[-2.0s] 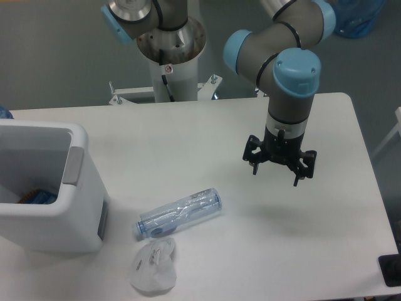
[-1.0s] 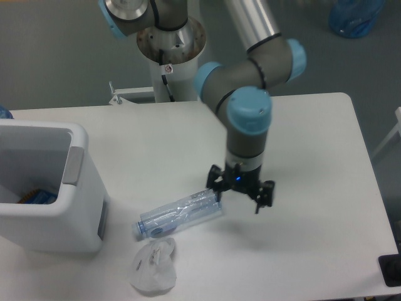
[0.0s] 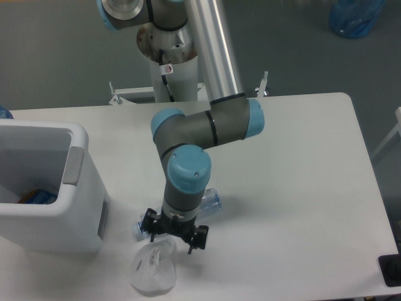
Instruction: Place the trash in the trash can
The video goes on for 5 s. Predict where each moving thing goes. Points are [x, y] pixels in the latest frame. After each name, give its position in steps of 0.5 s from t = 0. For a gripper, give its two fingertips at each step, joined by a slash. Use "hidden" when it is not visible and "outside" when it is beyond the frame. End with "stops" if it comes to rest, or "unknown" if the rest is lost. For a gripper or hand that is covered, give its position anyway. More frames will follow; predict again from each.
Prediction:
crumpled white plastic wrapper: [154, 267] [153, 271] [157, 278] [159, 280] [168, 281] [169, 264] [130, 219] [40, 172] [33, 180] [49, 185] [52, 186]
gripper: [191, 251]/[156, 240] [169, 255]/[152, 249] [161, 257]/[161, 257] [163, 256]/[163, 256] [173, 260]/[173, 260] [176, 243]/[176, 243] [140, 196]/[140, 196] [47, 155]/[40, 152] [65, 160]/[16, 139] [114, 178]/[66, 162] [194, 206]/[151, 191]

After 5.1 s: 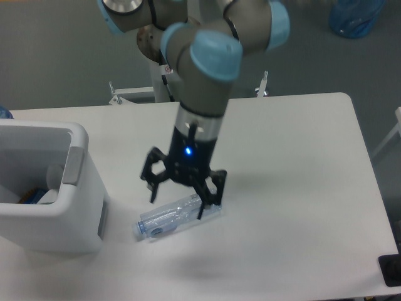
clear plastic bottle: [179, 214] [179, 214] [179, 214] [179, 214] [177, 214] [176, 212] [186, 220] [177, 225] [111, 195] [39, 161] [25, 170]
gripper: [196, 214]/[154, 199] [206, 226]/[170, 212] [173, 232]/[143, 211] [171, 230]/[148, 207] [168, 235]/[148, 213] [163, 233]/[152, 222] [185, 245]/[172, 235] [175, 249]/[157, 239] [138, 234]/[114, 220] [32, 186]/[7, 165] outside

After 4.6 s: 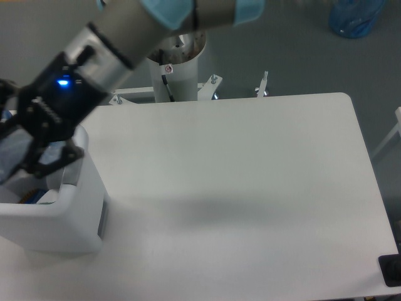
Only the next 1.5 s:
crumpled white plastic wrapper: [52, 186] [50, 188] [44, 187] [43, 186]
clear plastic bottle: [23, 154] [25, 174] [24, 197] [24, 203]
gripper: [10, 179]/outside outside outside [160, 232]/[113, 202]

